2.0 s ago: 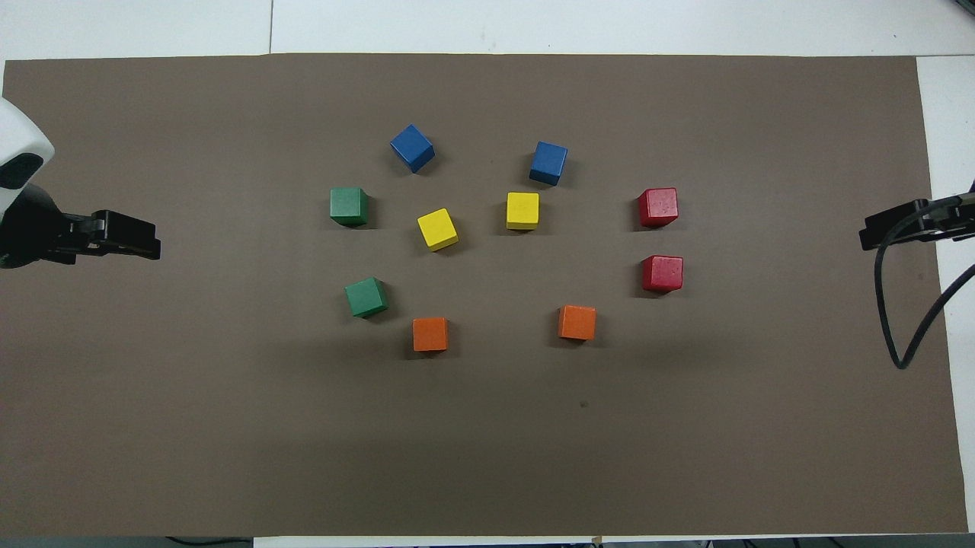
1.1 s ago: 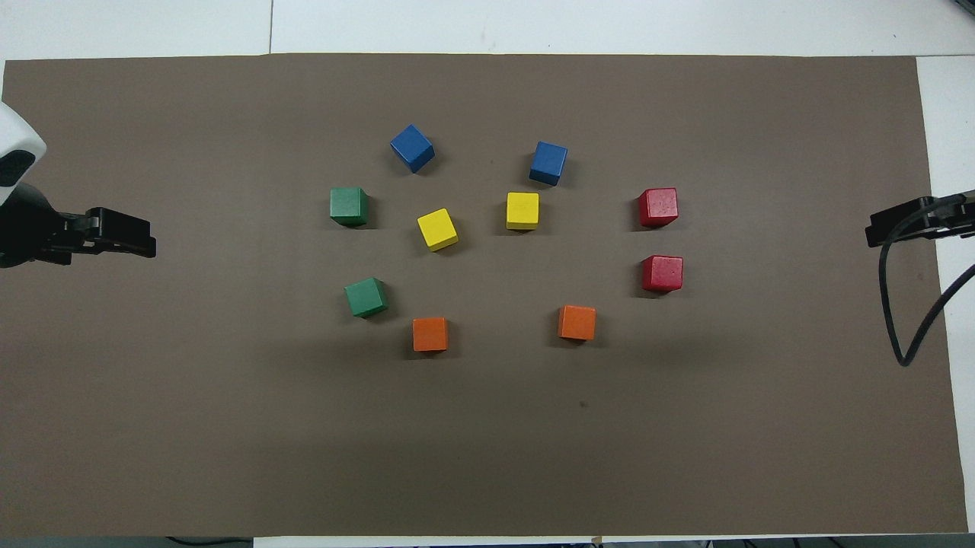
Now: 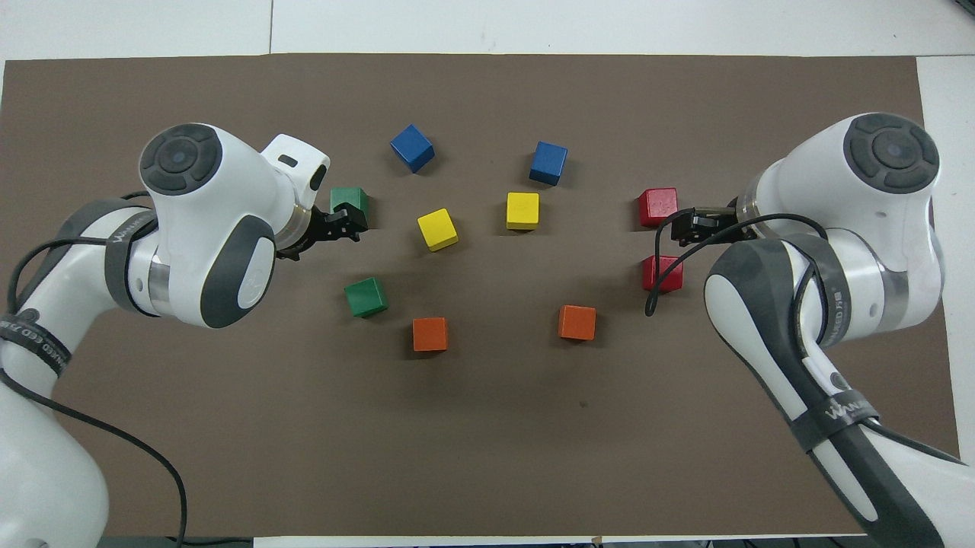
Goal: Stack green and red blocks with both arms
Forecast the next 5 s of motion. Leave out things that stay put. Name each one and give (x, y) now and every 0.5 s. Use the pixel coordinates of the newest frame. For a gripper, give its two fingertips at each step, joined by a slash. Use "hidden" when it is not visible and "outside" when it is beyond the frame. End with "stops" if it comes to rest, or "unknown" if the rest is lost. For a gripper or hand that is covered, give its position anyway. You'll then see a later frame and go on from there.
green block: (366, 297) (366, 297) (361, 295) (307, 272) (206, 245) (201, 245) (198, 242) (190, 242) stops
red block: (661, 274) (661, 274) (661, 274) (661, 274) (661, 274) (661, 274) (700, 255) (761, 231) (770, 222) stops
robot's left gripper: (360, 237)/(306, 255) (374, 258)/(324, 278) (385, 277)/(338, 296) (363, 275)/(333, 286) (223, 233)/(191, 237) (220, 234)/(189, 236) (208, 232)/(176, 233) (201, 231)/(170, 234) (237, 171)/(181, 185) (357, 174)/(303, 188) (360, 184)/(309, 198)
robot's right gripper: (738, 252)/(678, 245) (704, 270)/(648, 260) (695, 286)/(641, 277) (686, 286)/(638, 278) (679, 281)/(641, 275) (675, 280)/(645, 274) (773, 242)/(740, 239) (783, 232)/(752, 229) (781, 228)/(750, 226) (798, 219)/(744, 216) (734, 183)/(675, 177)

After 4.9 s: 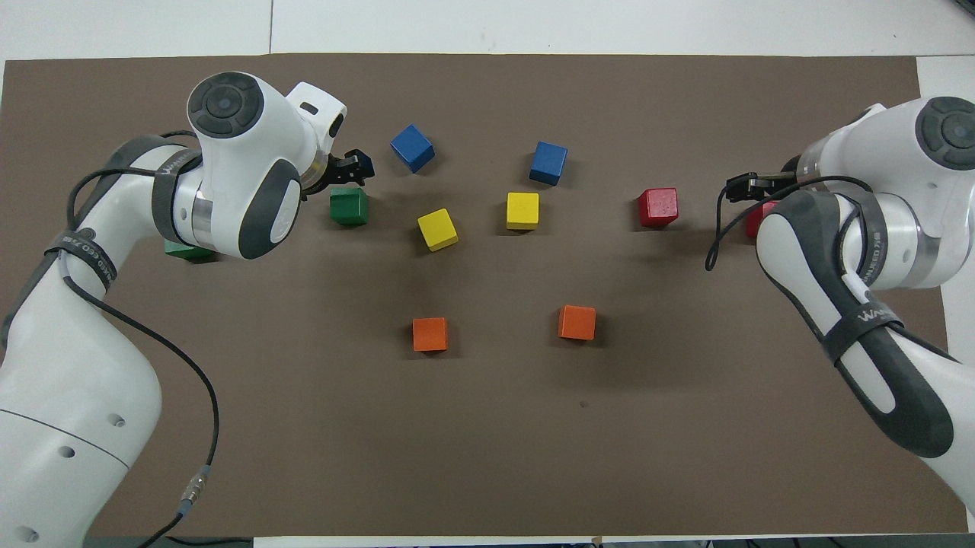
green block: (349, 205) (339, 207) (281, 197) (198, 215) (160, 229) (156, 230) (163, 231) stops
red block: (658, 207) (658, 207) hidden hidden hidden hidden (786, 212) (783, 210) (782, 206) stops
robot's left gripper: (357, 181)/(306, 195) (374, 196)/(326, 208) (324, 189)/(293, 198) (192, 215)/(158, 220) (183, 228)/(150, 232) (174, 227)/(141, 230) (179, 229)/(147, 232) (181, 229)/(149, 233) (188, 231)/(147, 234) (183, 227)/(124, 232) (135, 236)/(62, 240)
robot's right gripper: (760, 190)/(702, 185) (705, 170)/(649, 166) (684, 190)/(631, 190) (683, 206)/(635, 209) (679, 207)/(649, 209) (793, 197)/(759, 196) (801, 209)/(769, 205) (796, 215)/(764, 210) (790, 213)/(759, 208) (791, 213)/(755, 205) (806, 209)/(751, 197)

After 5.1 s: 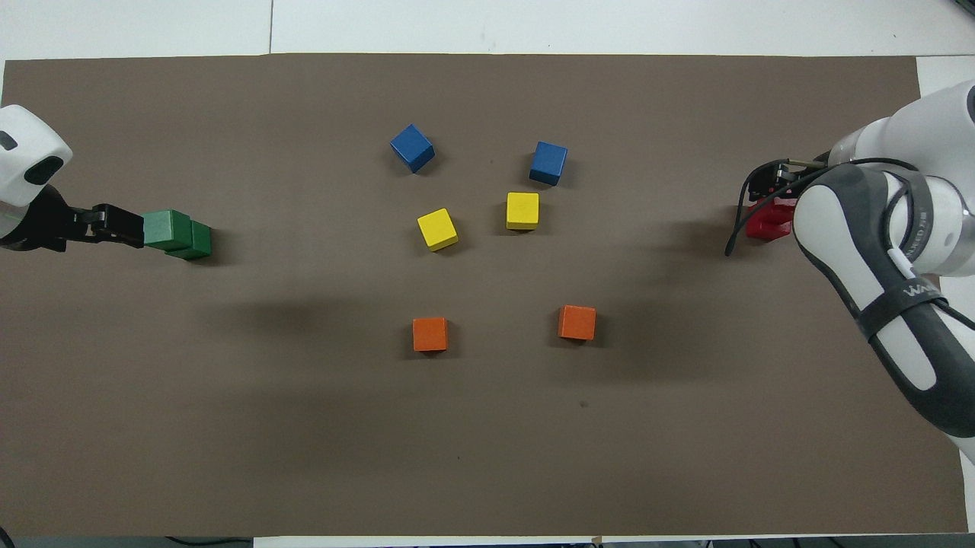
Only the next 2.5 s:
robot's left gripper: (133, 238)/(59, 242) (145, 247)/(70, 249) (145, 257)/(70, 260) (132, 263)/(50, 265) (124, 259)/(41, 261) (123, 252)/(40, 254)
robot's right gripper: (810, 206)/(754, 195) (876, 219)/(806, 211) (936, 234)/(855, 231) (970, 228)/(883, 225) stops

